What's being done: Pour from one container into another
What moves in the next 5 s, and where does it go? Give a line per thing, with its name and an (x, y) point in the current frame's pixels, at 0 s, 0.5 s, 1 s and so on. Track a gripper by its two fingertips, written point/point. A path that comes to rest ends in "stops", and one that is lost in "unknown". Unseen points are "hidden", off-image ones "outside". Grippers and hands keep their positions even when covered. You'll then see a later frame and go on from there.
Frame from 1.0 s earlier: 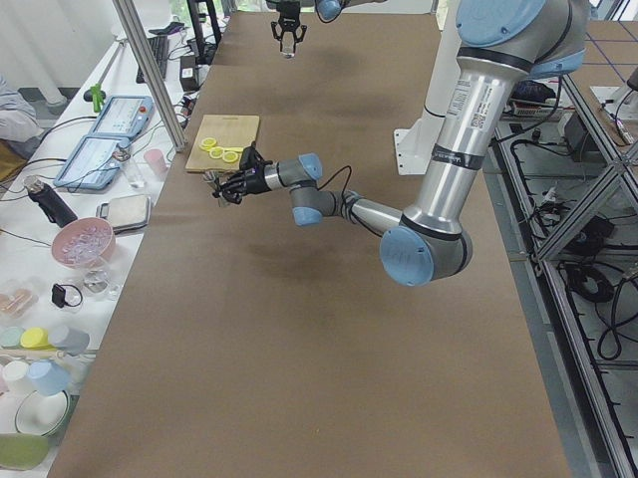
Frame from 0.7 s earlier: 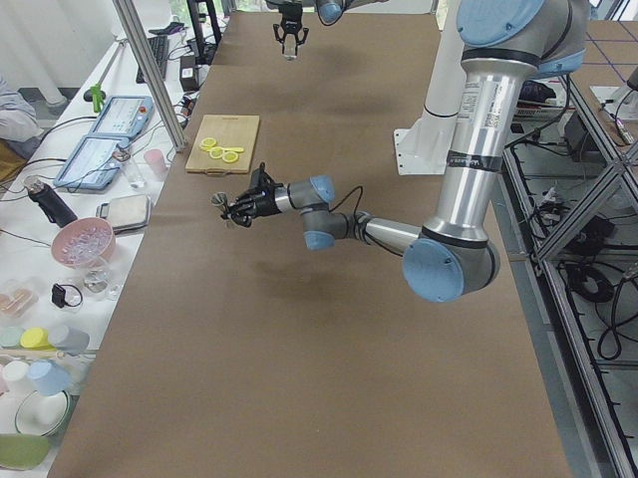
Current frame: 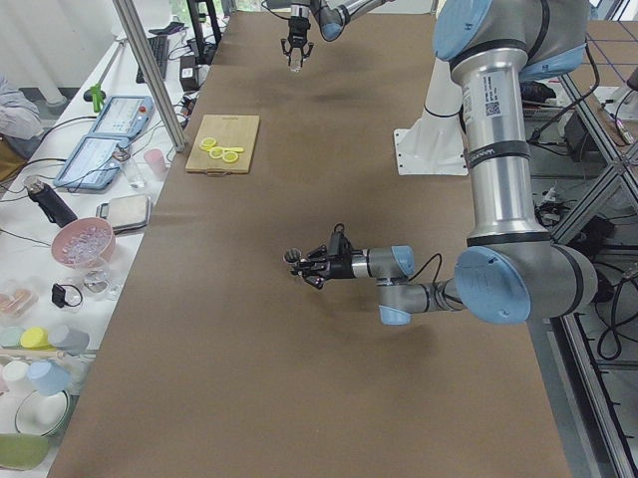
steel jigger: (295, 266) (303, 270) (310, 274) (317, 278) stops
small clear glass: (296, 63) (298, 70) (301, 76) (304, 82) (308, 86) (310, 87) stops
robot's left gripper: (288, 271)/(290, 266) (303, 276)/(304, 270) (309, 281)/(310, 275) (312, 283)/(313, 278) (314, 290)/(316, 269) (316, 292)/(317, 266) (313, 286)/(313, 258) (299, 261)/(300, 235) (265, 249)/(268, 222) (238, 312)/(237, 281) (255, 346)/(263, 308)
robot's right gripper: (301, 69)/(290, 68) (305, 79)/(295, 78) (307, 86)/(297, 85) (310, 87)/(300, 87) (314, 91)/(305, 91) (316, 92)/(306, 92) (318, 94)/(307, 94) (323, 93)/(305, 94) (322, 93)/(304, 94) (317, 92)/(298, 93) (303, 85)/(284, 84)

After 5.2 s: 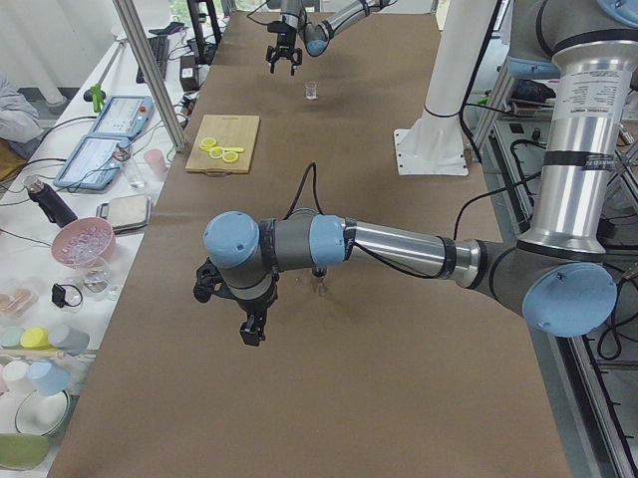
robot's left gripper: (262, 337)/(274, 300) (274, 341)/(285, 303) (273, 344)/(286, 307) (273, 345)/(286, 307) (273, 346)/(286, 308) (273, 346)/(286, 308) (275, 348)/(288, 310) stops
robot's right gripper: (291, 77)/(272, 75) (264, 63)/(250, 56) (256, 51)/(249, 42) (268, 48)/(267, 37) (283, 43)/(284, 33) (295, 30)/(294, 20) (302, 15)/(301, 6) (304, 8)/(304, 1) stops

